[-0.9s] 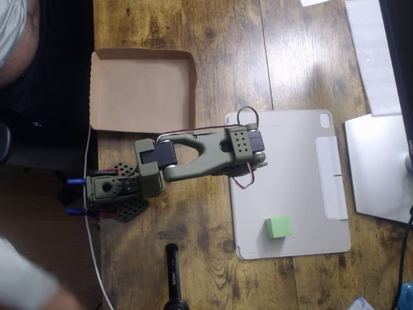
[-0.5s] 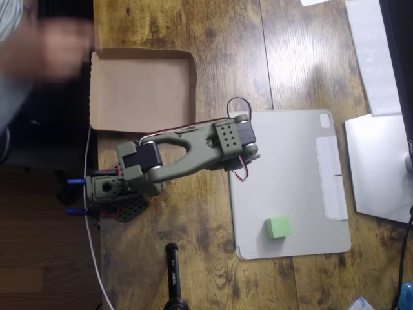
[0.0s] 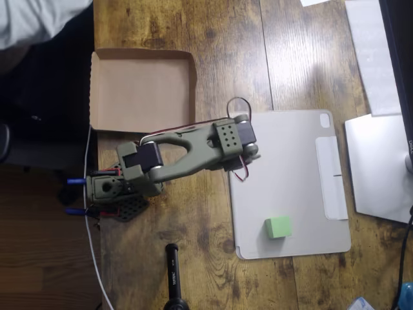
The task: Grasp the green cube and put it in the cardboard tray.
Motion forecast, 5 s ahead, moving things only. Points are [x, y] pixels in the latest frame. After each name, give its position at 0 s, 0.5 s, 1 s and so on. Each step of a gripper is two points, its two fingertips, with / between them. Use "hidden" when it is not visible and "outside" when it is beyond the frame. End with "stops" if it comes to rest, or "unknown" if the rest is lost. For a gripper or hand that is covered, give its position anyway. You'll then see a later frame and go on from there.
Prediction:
green cube: [279, 227] [279, 227] [279, 227] [279, 227] hidden hidden hidden hidden [212, 128] [189, 113] [182, 112]
gripper: [190, 171]/[192, 171] [187, 173]/[195, 172] [225, 187]/[233, 187] [256, 217]/[270, 215] [262, 230]/[276, 228] [253, 228]/[266, 226] [252, 226]/[257, 225] [244, 197]/[249, 196] [209, 148]/[213, 145] [176, 117]/[178, 114] [174, 119]/[177, 116]

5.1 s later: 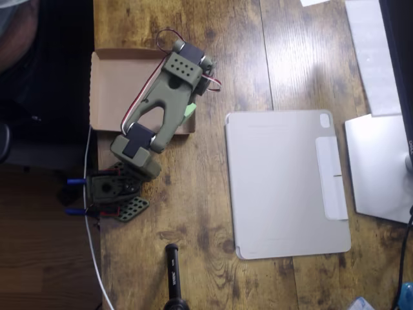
green cube: [182, 112] [183, 112] [183, 112] [183, 112] [179, 113] [175, 115] [172, 117] stops
gripper: [173, 120]/[176, 117] [173, 120]/[178, 115] [173, 121]/[180, 113] [173, 121]/[181, 112] [173, 122]/[181, 111] [175, 126]/[185, 113] [198, 161]/[198, 161] [186, 174]/[186, 174] [185, 172]/[185, 172] [185, 173]/[185, 173] [187, 174]/[187, 174]

